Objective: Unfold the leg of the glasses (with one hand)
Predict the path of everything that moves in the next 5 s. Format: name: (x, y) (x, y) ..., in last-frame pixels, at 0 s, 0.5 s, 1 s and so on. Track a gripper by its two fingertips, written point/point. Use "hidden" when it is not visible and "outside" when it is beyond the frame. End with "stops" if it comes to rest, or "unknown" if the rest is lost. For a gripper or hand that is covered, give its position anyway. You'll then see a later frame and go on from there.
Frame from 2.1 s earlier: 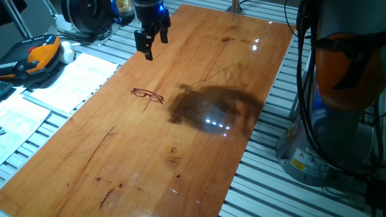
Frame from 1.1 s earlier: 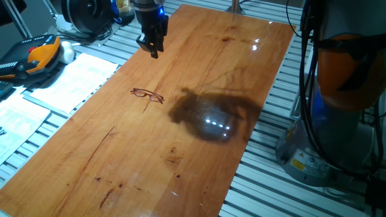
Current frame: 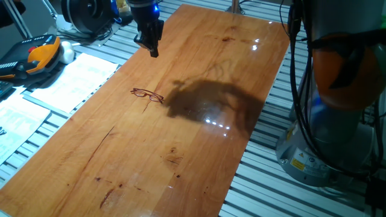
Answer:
gripper: (155, 55)/(155, 55) (151, 58)/(151, 58) (148, 63)/(148, 63) (146, 67)/(146, 67) (148, 73)/(148, 73) (148, 76)/(148, 76) (148, 79)/(148, 79) (148, 83)/(148, 83) (151, 86)/(151, 86) (153, 89)/(153, 89) (154, 92)/(154, 92)

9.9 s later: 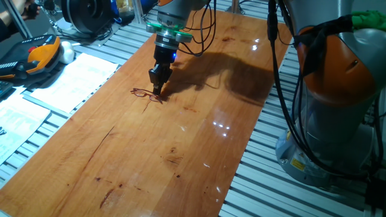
red-framed glasses: (147, 95) (147, 95) (147, 95) (147, 95) (147, 95) (147, 95) (147, 95) (146, 93) (146, 89) (148, 85) (150, 81)
gripper: (154, 94)/(156, 94) (154, 93)/(155, 93) (154, 93)/(155, 93) (154, 94)/(155, 94) (154, 94)/(155, 94) (154, 94)/(155, 94) (154, 94)/(154, 94) (153, 92)/(153, 92) (152, 86)/(152, 86) (151, 81)/(151, 81) (151, 77)/(151, 77)

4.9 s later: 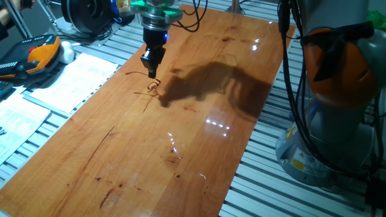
red-framed glasses: (150, 82) (152, 79) (154, 77) (153, 77) (152, 77) (152, 79) (152, 81) (152, 85) (154, 92) (156, 100) (157, 104)
gripper: (151, 77)/(151, 77) (150, 72)/(151, 72) (151, 70)/(151, 69) (151, 68)/(152, 67) (151, 68)/(151, 67) (152, 70)/(152, 70) (152, 74)/(152, 74) (151, 80)/(151, 80) (148, 91)/(149, 90) (146, 96)/(147, 95) (143, 100)/(147, 91)

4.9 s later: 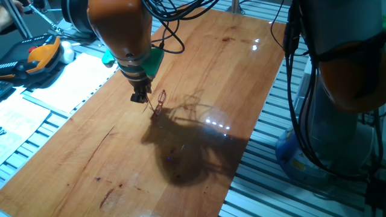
gripper: (145, 98)/(147, 92) (141, 102)/(147, 90) (136, 107)/(143, 95) (136, 112)/(143, 101) (137, 110)/(142, 104) (138, 111)/(143, 104) (138, 110)/(142, 103) (137, 110)/(143, 104) (134, 104)/(143, 95) (135, 90)/(145, 80) (138, 74)/(148, 65)

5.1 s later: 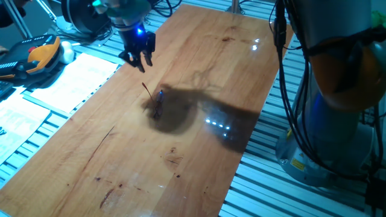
gripper: (142, 70)/(149, 64) (150, 68)/(156, 63) (153, 70)/(159, 67) (157, 76)/(159, 75) (155, 81)/(158, 81) (155, 83)/(158, 83) (153, 85)/(160, 85) (153, 88)/(161, 88) (158, 94)/(161, 94) (156, 94)/(162, 95) (155, 95)/(163, 96)

